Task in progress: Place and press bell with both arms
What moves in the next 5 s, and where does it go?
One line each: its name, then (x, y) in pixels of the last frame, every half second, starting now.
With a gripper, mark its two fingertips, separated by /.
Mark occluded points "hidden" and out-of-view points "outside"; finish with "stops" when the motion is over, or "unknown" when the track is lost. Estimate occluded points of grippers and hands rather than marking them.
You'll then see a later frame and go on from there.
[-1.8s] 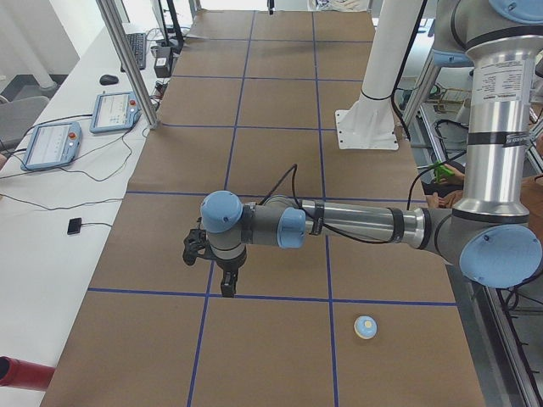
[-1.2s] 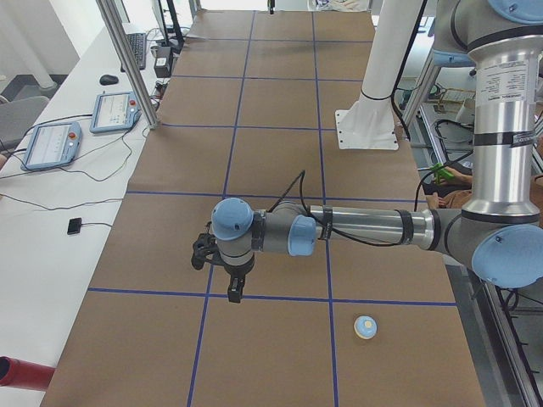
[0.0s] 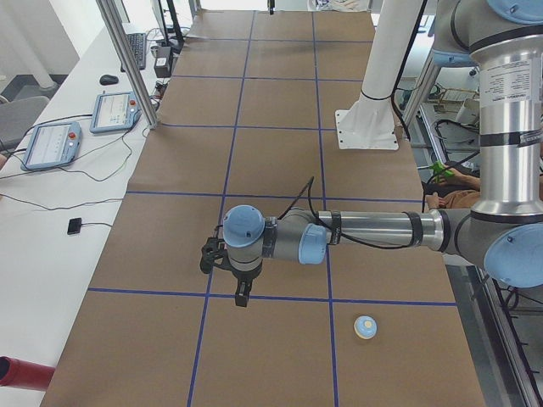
small blue bell: (365, 327) (365, 327) (365, 327) (365, 327) (365, 327) (365, 327) (365, 327) (365, 327) (365, 327) (362, 320) (349, 290)
robot's left gripper: (244, 300)/(251, 270) (253, 302)/(260, 273) (292, 315)/(295, 286) (331, 325)/(332, 296) (348, 332)/(348, 303) (353, 336)/(355, 307) (354, 339)/(358, 312) (358, 342)/(361, 314) (360, 340)/(363, 313) (361, 337)/(365, 313) (361, 312)/(364, 293)

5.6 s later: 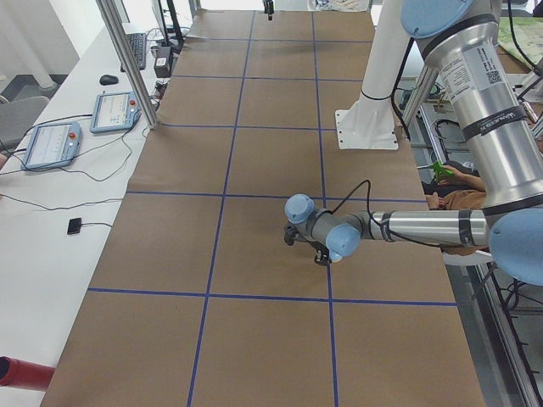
small blue bell: (333, 254) (299, 201) (267, 151) (267, 136) (267, 123) (268, 123) stops
robot's left gripper: (329, 262)/(332, 245) (288, 210)/(292, 196) (262, 157)/(265, 146) (260, 131)/(262, 123) (265, 130)/(267, 122) (266, 131)/(267, 122) (267, 131)/(268, 122) (268, 131)/(270, 123) (269, 131)/(271, 122) (264, 127)/(266, 116) (244, 114)/(245, 101)
robot's right gripper: (272, 21)/(268, 14) (272, 21)/(268, 15) (272, 22)/(268, 15) (272, 23)/(268, 16) (272, 24)/(268, 17) (272, 24)/(268, 18) (272, 24)/(268, 18) (272, 24)/(268, 18) (272, 24)/(267, 18) (267, 24)/(263, 18) (257, 36)/(254, 29)

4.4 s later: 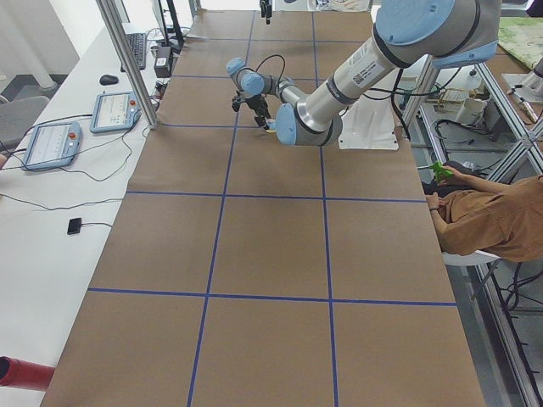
robot's left gripper: (268, 130)/(269, 120) (249, 114)/(250, 103) (235, 129)/(237, 115) (232, 156)/(236, 140) (234, 162)/(238, 145) (234, 162)/(238, 144) (234, 161)/(238, 144) (234, 161)/(238, 143) (236, 164)/(240, 146) (241, 179)/(245, 160) (236, 217)/(245, 196)
robot's right gripper: (270, 24)/(265, 18) (259, 32)/(256, 25) (253, 59)/(253, 51) (263, 97)/(264, 91) (268, 114)/(268, 114) (275, 120)/(275, 120) (274, 123)/(274, 123) (272, 117)/(272, 117) (265, 84)/(265, 84) (263, 49)/(263, 49) (266, 20)/(266, 20)

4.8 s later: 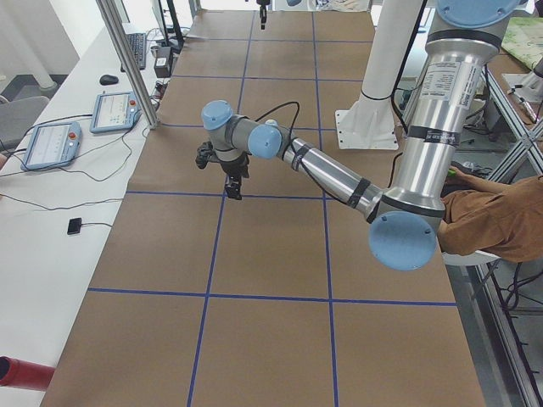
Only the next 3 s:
robot's left gripper: (239, 199)/(246, 179) (232, 239)/(244, 215) (236, 250)/(248, 225) (240, 254)/(251, 228) (245, 260)/(255, 234) (245, 257)/(254, 230) (242, 263)/(250, 236)
robot's right gripper: (264, 30)/(264, 30) (268, 13)/(268, 13) (270, 12)/(270, 11) (271, 13)/(270, 7) (270, 10)/(268, 4) (266, 7)/(266, 1) (260, 7)/(260, 0)

